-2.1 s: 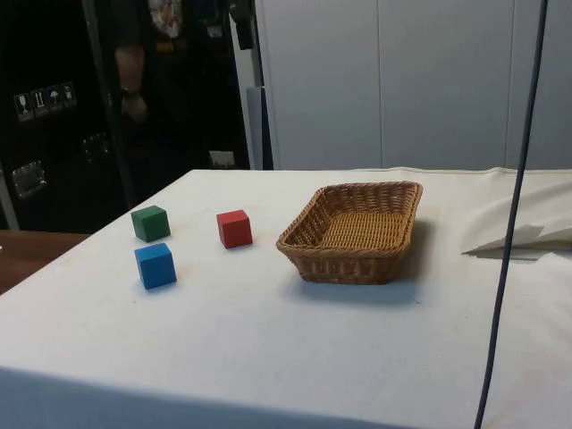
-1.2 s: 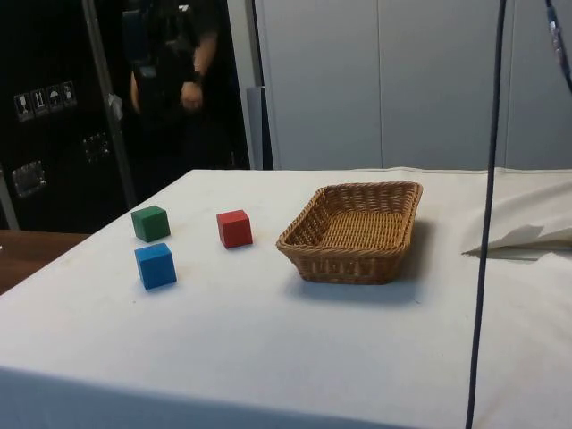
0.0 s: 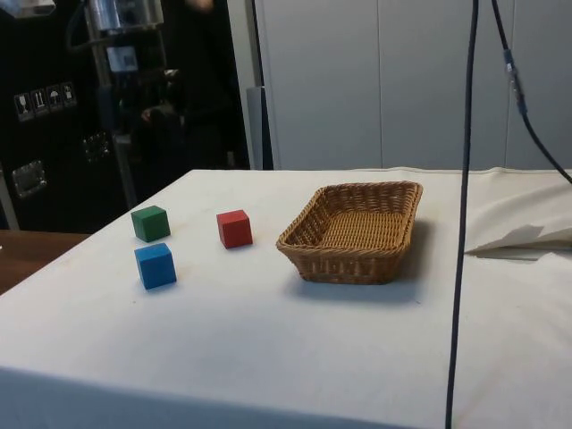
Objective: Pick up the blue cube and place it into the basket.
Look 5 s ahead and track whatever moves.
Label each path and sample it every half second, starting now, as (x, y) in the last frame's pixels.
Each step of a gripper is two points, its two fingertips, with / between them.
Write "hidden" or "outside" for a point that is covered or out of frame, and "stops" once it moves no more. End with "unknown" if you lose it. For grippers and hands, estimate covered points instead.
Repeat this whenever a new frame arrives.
blue cube: (156, 265) (156, 265) (156, 265) (156, 265) (156, 265) (156, 265) (156, 265) (158, 262) (164, 247) (169, 233) (180, 220)
black two-finger gripper: (128, 162)/(175, 154) (113, 178)/(167, 164) (116, 210)/(168, 190) (118, 235)/(170, 212) (122, 251)/(175, 227) (126, 266)/(180, 242) (133, 274)/(178, 253) (143, 273)/(174, 256) (149, 259)/(179, 239) (154, 246)/(183, 223) (166, 233)/(193, 208)

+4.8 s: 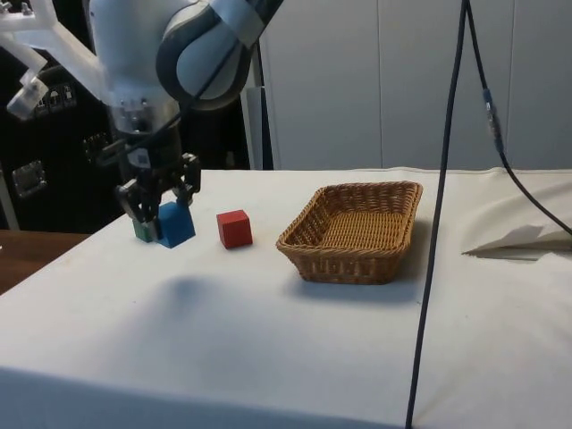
blue cube: (173, 224) (191, 213) (213, 193) (234, 181) (257, 174) (282, 169) (307, 169) (330, 184) (342, 201) (347, 214) (349, 221)
black two-finger gripper: (157, 238)/(186, 213) (178, 225)/(203, 200) (201, 207)/(224, 181) (223, 194)/(244, 169) (246, 187)/(266, 163) (273, 182)/(291, 157) (299, 181)/(315, 158) (323, 197)/(337, 173) (336, 215)/(349, 191) (341, 227)/(355, 203) (342, 230)/(357, 205)

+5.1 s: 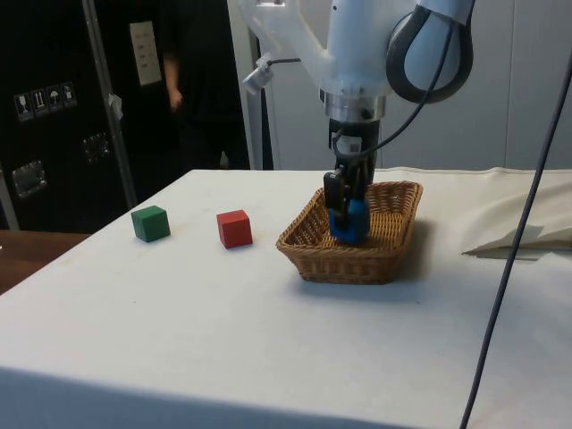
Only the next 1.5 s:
black two-finger gripper: (341, 231)/(357, 205) (337, 226)/(361, 204) (321, 198)/(348, 177) (304, 170)/(334, 151)

